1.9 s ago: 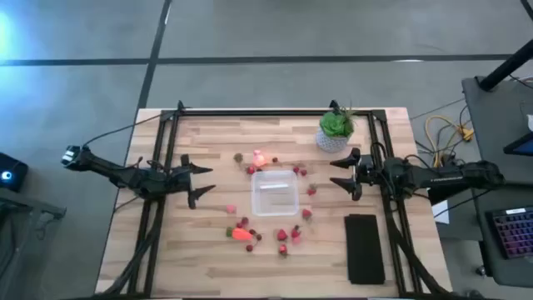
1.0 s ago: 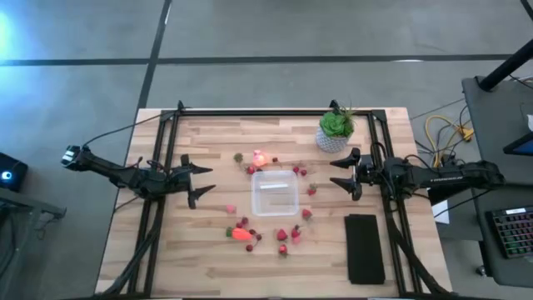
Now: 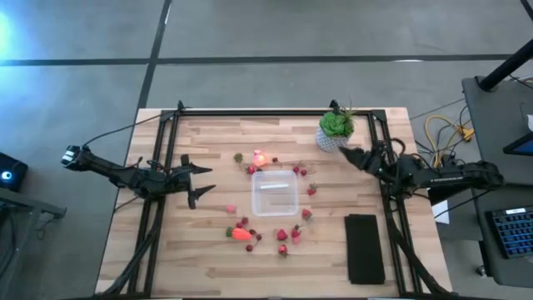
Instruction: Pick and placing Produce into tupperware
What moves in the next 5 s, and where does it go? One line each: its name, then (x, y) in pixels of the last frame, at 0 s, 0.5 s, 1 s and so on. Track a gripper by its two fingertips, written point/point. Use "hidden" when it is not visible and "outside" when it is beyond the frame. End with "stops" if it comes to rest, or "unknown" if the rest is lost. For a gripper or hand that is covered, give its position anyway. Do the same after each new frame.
robot's left gripper: (213, 172)/(216, 186) (213, 171)/(216, 185) (202, 153)/(201, 163) (205, 153)/(205, 161) (209, 158)/(211, 166) stops
robot's right gripper: (342, 148)/(338, 146) (363, 126)/(358, 126) (347, 135)/(343, 130) (336, 169)/(347, 159) (322, 190)/(332, 180) (308, 193)/(321, 187) (307, 194)/(321, 189) (308, 191)/(316, 188) (307, 189)/(313, 187) (306, 187)/(312, 184) (305, 184)/(311, 181)

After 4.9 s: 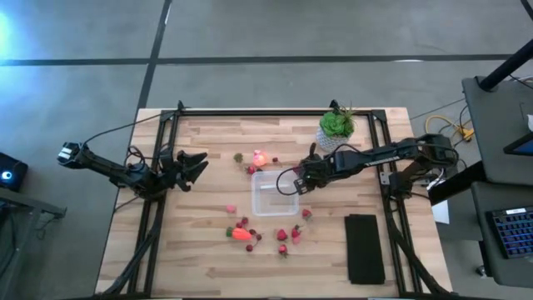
robot's left gripper: (209, 156)/(211, 164) (208, 156)/(210, 163) (208, 155)/(210, 163) (208, 155)/(210, 163) (208, 155)/(210, 163) (202, 148)/(205, 152) (194, 137)/(199, 138) (206, 137)/(212, 139) (220, 139)/(228, 142) (226, 141)/(235, 143) (231, 141)/(239, 143)
robot's right gripper: (305, 185)/(311, 182) (297, 183)/(302, 179) (284, 193)/(287, 189) (281, 191)/(285, 180) (284, 184)/(290, 172) (306, 176)/(310, 164) (319, 174)/(322, 162) (321, 176)/(324, 163) (325, 177)/(327, 164) stops

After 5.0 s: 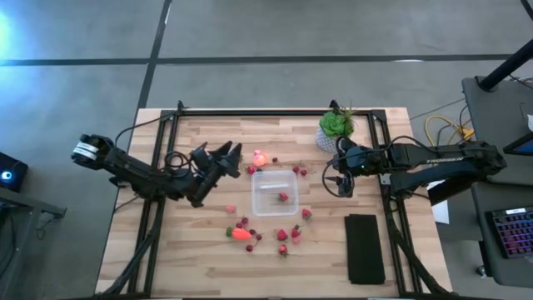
red cherry: (303, 172) (303, 172) (303, 172) hidden hidden hidden (303, 172) (303, 172) (303, 172) (302, 167) (294, 180)
robot's left gripper: (231, 141)/(239, 143) (231, 138)/(239, 139) (230, 135)/(239, 136) (232, 144)/(240, 151) (216, 141)/(225, 148) (220, 142)/(230, 149) stops
robot's right gripper: (325, 178)/(327, 164) (323, 177)/(325, 163) (295, 171)/(299, 159) (297, 168)/(302, 158) (317, 163)/(318, 151) (309, 176)/(309, 166) (303, 178)/(303, 168) (304, 177)/(304, 171) (304, 175)/(304, 171) (299, 169)/(300, 165) (285, 189)/(285, 184)

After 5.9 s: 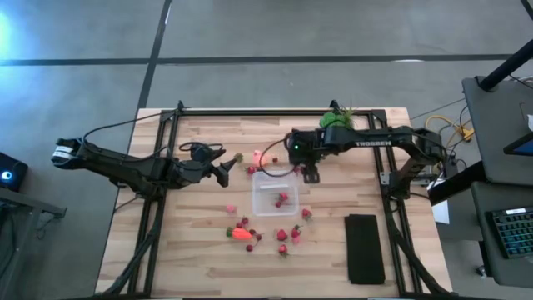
red cherry: (296, 169) hidden hidden hidden hidden hidden hidden hidden (286, 199) stops
robot's right gripper: (301, 171)/(299, 159) (301, 172)/(297, 162) (299, 174)/(295, 164) (298, 174)/(294, 164) (298, 175)/(295, 168) (299, 176)/(297, 170) (297, 171)/(296, 167) (294, 169)/(293, 164) (292, 196)/(289, 191) (280, 176)/(280, 163) (279, 161)/(284, 153)

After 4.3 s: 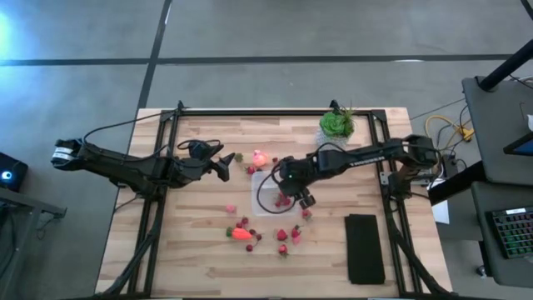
red cherry: (278, 204) (278, 204) (278, 204) (278, 204) (276, 207) (269, 215) stops
red cherry: (286, 202) (286, 203) (286, 203) (286, 203) (285, 207) (281, 215) stops
robot's left gripper: (224, 145)/(234, 152) (226, 148)/(236, 155) (222, 138)/(232, 144) stops
robot's right gripper: (289, 194)/(284, 184) (278, 156)/(284, 148) (279, 160)/(282, 150) (274, 169)/(276, 158) (273, 169)/(276, 159) (273, 168)/(275, 157) (276, 165)/(276, 156) (274, 167)/(274, 158) (273, 166)/(273, 158) stops

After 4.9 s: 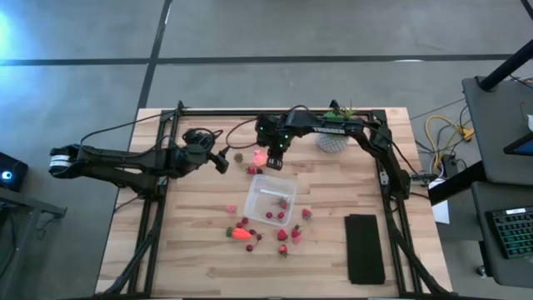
robot's left gripper: (219, 136)/(229, 145) (220, 137)/(230, 146) (226, 144)/(234, 155) stops
robot's right gripper: (271, 159)/(271, 157) (272, 189)/(272, 186) (273, 193)/(275, 182) (298, 201)/(304, 189) (308, 215)/(318, 208) (302, 218)/(313, 213) (296, 220)/(307, 215) (296, 213)/(304, 209) (296, 215)/(306, 211) (297, 223)/(309, 217) (298, 221)/(309, 216)

